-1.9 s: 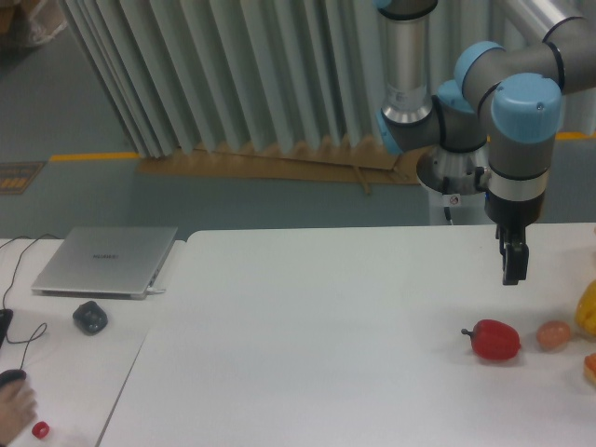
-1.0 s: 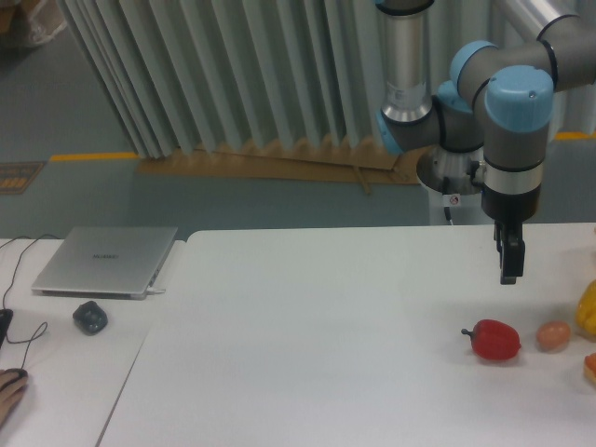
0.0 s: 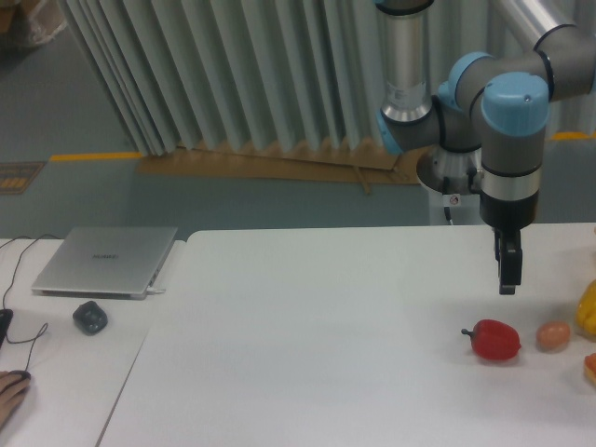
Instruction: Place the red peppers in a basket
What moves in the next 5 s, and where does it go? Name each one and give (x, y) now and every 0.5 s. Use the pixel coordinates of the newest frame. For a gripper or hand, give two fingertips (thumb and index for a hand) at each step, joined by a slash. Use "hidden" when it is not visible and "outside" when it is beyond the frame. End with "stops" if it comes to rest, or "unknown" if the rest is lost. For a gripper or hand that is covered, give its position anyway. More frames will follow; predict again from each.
gripper: (520, 286)/(511, 247) (513, 295)/(507, 258) (502, 297)/(497, 260) (516, 291)/(516, 255) (509, 288)/(510, 245) (507, 304)/(508, 261) (504, 328)/(505, 285) (503, 338)/(506, 296) (508, 343)/(512, 300) (507, 345)/(513, 303) (506, 354)/(511, 311)

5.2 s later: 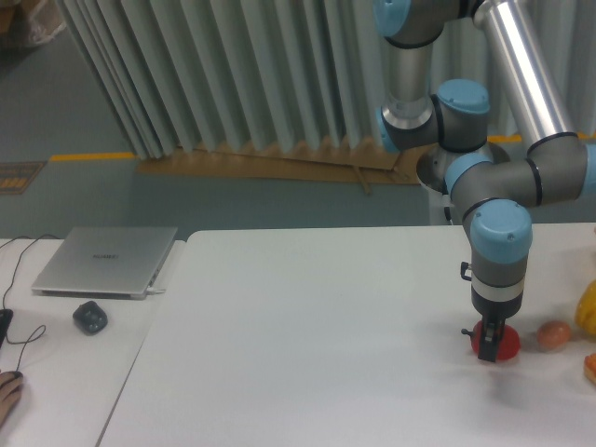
red bell pepper: (495, 340) (494, 339) (493, 337) (506, 323) (531, 304) (569, 282) (594, 271) hidden hidden hidden hidden
human hand: (0, 387)/(12, 375) (0, 387)/(12, 375) (0, 387)/(12, 375) (0, 390)/(13, 376) (0, 397)/(10, 381) (0, 405)/(4, 389) outside outside outside outside outside
gripper: (505, 354)/(510, 312) (502, 349)/(507, 322) (503, 346)/(507, 320) (513, 334)/(516, 312) (537, 308)/(538, 286) (584, 285)/(586, 264) outside outside outside outside outside

